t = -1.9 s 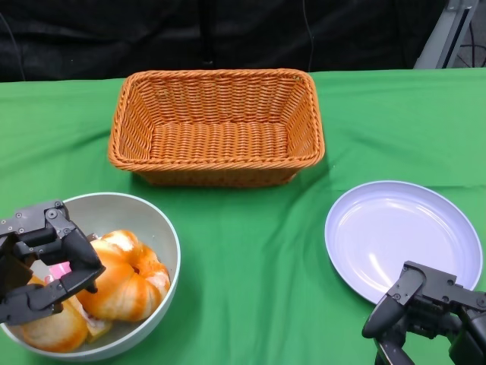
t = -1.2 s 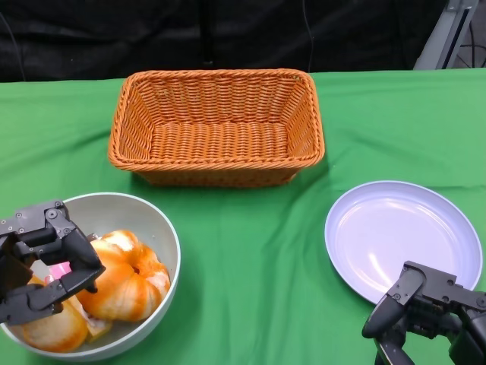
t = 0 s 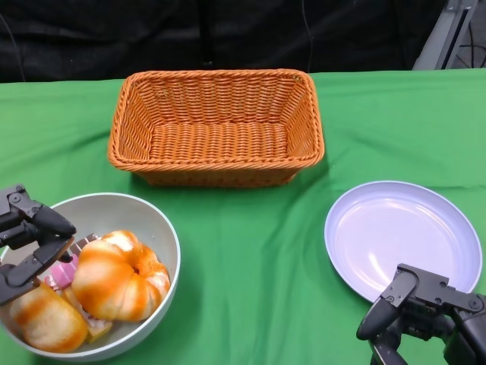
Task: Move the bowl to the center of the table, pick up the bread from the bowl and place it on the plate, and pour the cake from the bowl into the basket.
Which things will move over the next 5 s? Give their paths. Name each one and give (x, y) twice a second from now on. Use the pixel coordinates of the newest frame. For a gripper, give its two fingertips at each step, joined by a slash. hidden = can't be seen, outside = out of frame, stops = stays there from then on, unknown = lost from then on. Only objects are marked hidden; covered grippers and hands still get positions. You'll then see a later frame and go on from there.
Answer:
grey bowl: (89, 277) (89, 277) (89, 277) (89, 277) (89, 277) (89, 277) (89, 277) (89, 277) (103, 276) (139, 275) (172, 272)
golden croissant bread: (121, 277) (121, 277) (121, 277) (121, 277) (121, 277) (121, 277) (121, 277) (121, 277) (134, 276) (168, 275) (198, 273)
striped croissant bread: (44, 310) (44, 310) (44, 310) (44, 310) (44, 310) (44, 310) (44, 310) (44, 310) (60, 309) (101, 307) (137, 302)
chocolate cake slice: (93, 252) (93, 252) (93, 252) (93, 252) (93, 252) (93, 252) (93, 252) (93, 252) (103, 251) (130, 250) (156, 247)
magenta cake slice: (65, 274) (65, 274) (65, 274) (65, 274) (65, 274) (65, 274) (65, 274) (65, 274) (78, 273) (112, 271) (144, 267)
yellow cake slice: (86, 313) (86, 313) (86, 313) (86, 313) (86, 313) (86, 313) (86, 313) (86, 313) (99, 312) (134, 308) (164, 304)
left gripper: (72, 239)/(74, 230) (71, 238)/(74, 229) (65, 233)/(70, 223) (39, 213)/(45, 195) (0, 194)/(5, 168) (0, 255)/(15, 237) (14, 225)/(0, 243) (25, 225)/(12, 250) (38, 223)/(32, 253) (55, 218)/(63, 248) (74, 211)/(96, 241)
right gripper: (371, 341)/(359, 336) (371, 341)/(359, 336) (370, 341)/(358, 336) (364, 339)/(352, 334) (354, 335)/(342, 329) (344, 335)/(332, 330) (342, 335)/(330, 330) (345, 331)/(334, 326) (347, 328)/(336, 323) stops

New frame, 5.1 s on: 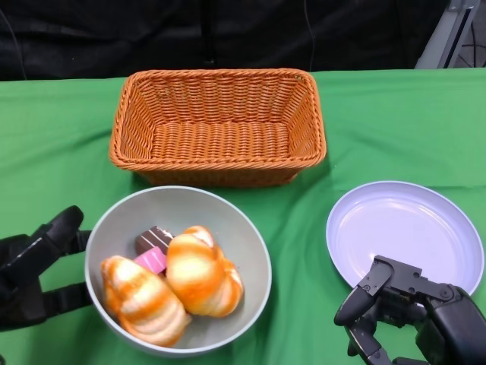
grey bowl: (178, 271) (212, 268) (231, 266) (241, 264) (241, 265) (241, 265) (241, 265) (241, 265) (241, 265) (245, 264) (257, 260)
golden croissant bread: (203, 272) (233, 266) (252, 262) (264, 260) (265, 262) (265, 262) (265, 262) (265, 262) (265, 262) (268, 260) (276, 256)
striped croissant bread: (144, 301) (183, 302) (205, 301) (214, 299) (212, 303) (212, 303) (212, 303) (212, 303) (212, 303) (218, 298) (233, 288)
chocolate cake slice: (160, 246) (185, 248) (203, 248) (218, 247) (220, 248) (220, 248) (220, 248) (220, 248) (220, 248) (222, 247) (227, 245)
magenta cake slice: (150, 265) (180, 266) (199, 265) (212, 264) (212, 265) (212, 265) (212, 265) (212, 265) (212, 265) (216, 263) (225, 257)
yellow cake slice: (169, 303) hidden hidden (241, 295) (239, 297) (239, 297) (239, 297) (239, 297) (239, 297) (239, 297) hidden
left gripper: (78, 209)/(102, 240) (113, 217)/(137, 247) (134, 218)/(156, 244) (145, 214)/(165, 234) (99, 202)/(104, 214) (97, 232)/(105, 193) (89, 231)/(98, 197) (79, 223)/(90, 207) (85, 228)/(96, 217) (91, 235)/(104, 224) (95, 238)/(108, 228)
right gripper: (347, 327)/(336, 322) (345, 327)/(333, 322) (343, 327)/(332, 322) (342, 327)/(331, 322) (342, 326)/(331, 321) (348, 328)/(336, 323) (350, 324)/(330, 296) (351, 319)/(322, 261) (324, 312)/(293, 241) (306, 301)/(275, 230) (302, 286)/(273, 223)

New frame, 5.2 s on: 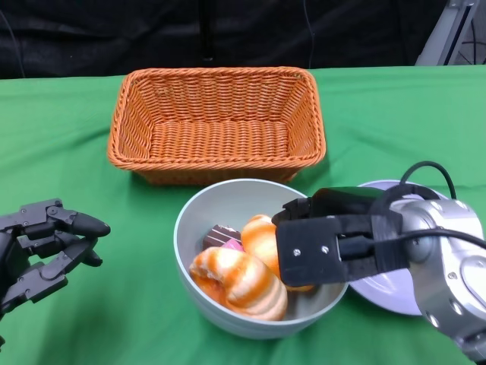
grey bowl: (262, 259) (251, 266) (246, 270) (243, 271) (238, 272) stops
golden croissant bread: (279, 255) (270, 260) (264, 263) (260, 265) (255, 266) (250, 232) (269, 188) (322, 196) (381, 217) (385, 219) (390, 243)
striped croissant bread: (239, 284) (230, 304) (226, 313) (222, 314) (214, 314) stops
chocolate cake slice: (229, 244) (223, 253) (221, 257) (219, 257) (215, 257) (219, 258) stops
magenta cake slice: (229, 255) (221, 268) (216, 275) (213, 274) stops
left gripper: (96, 239)/(109, 230) (98, 242)/(112, 234) (100, 243)/(115, 236) (102, 242)/(116, 236) (102, 244)/(116, 237) (102, 245)/(117, 238) (103, 245)/(118, 238) (103, 243)/(116, 236) stops
right gripper: (300, 280)/(272, 221) (282, 285)/(253, 224) (272, 291)/(240, 230) (270, 294)/(234, 235) (270, 293)/(229, 233) (265, 258)/(234, 199) (278, 215)/(258, 151) (329, 225)/(310, 161) (388, 247)/(368, 186) (392, 248)/(374, 191) (398, 266)/(380, 214)

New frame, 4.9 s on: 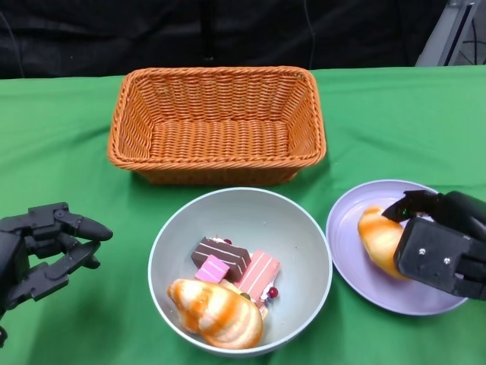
golden croissant bread: (391, 243) (374, 239) (365, 238) stops
right gripper: (399, 266)/(382, 214) (395, 270)/(372, 209) (385, 274)/(359, 200) (379, 275)/(354, 197) (344, 267)/(317, 176) (287, 257)/(256, 149) (258, 269)/(226, 176) (236, 288)/(205, 205) (232, 304)/(200, 224) (235, 314)/(203, 238) (235, 325)/(205, 252)

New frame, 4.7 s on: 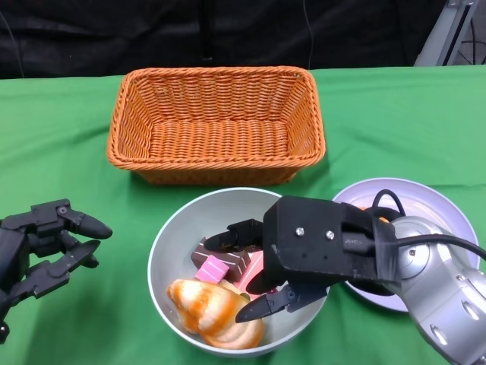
grey bowl: (239, 271) (239, 271) (239, 271) (239, 272) (234, 277) (227, 270) (222, 256) stops
striped croissant bread: (216, 313) (216, 313) (217, 314) (218, 314) (217, 324) (210, 304) (202, 260) (212, 234) (239, 221) (291, 196) (354, 185)
chocolate cake slice: (219, 258) (219, 258) (219, 258) (219, 258) (215, 259) (214, 250) (216, 238) (219, 243) stops
magenta cake slice: (210, 273) (210, 273) (210, 273) (210, 273) (205, 280) hidden hidden (196, 255) stops
yellow cake slice: (241, 303) (241, 303) (241, 303) hidden hidden hidden hidden (215, 295) stops
salmon pink cake slice: (257, 278) (257, 278) (257, 278) hidden hidden hidden (245, 260) (246, 270) stops
right gripper: (235, 319)/(204, 245) (234, 329)/(206, 257) (233, 330)/(206, 260) (228, 327)/(206, 271) (223, 333)/(203, 288) (220, 312)/(204, 268) (219, 270)/(209, 225) (235, 249)/(221, 204) (268, 246)/(244, 198) (324, 230)/(297, 179) (387, 224)/(361, 180)

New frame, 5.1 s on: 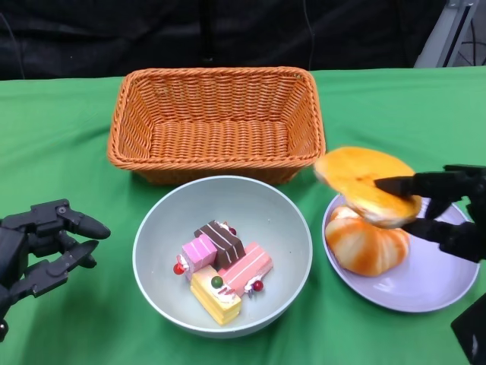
striped croissant bread: (368, 186) (404, 198) (424, 204) (430, 210) (436, 217) (435, 222) (432, 224) (430, 223) (429, 221) stops
left gripper: (97, 242)/(109, 233) (95, 240)/(107, 230) (92, 237)/(104, 229) (91, 238)/(103, 230) (90, 239)/(103, 230) (90, 238)/(102, 230) (90, 238)/(102, 230) (91, 237)/(102, 229) (91, 237)/(102, 229) (95, 249)/(110, 229) (104, 280)/(130, 229)
right gripper: (400, 225)/(374, 183) (433, 234)/(410, 195) (446, 238)/(428, 198) (450, 243)/(432, 203) (453, 248)/(435, 207) (448, 268)/(433, 214) (437, 272)/(423, 210) (419, 245)/(403, 189) (401, 219)/(383, 168) (387, 212)/(370, 172) (382, 233)/(369, 212)

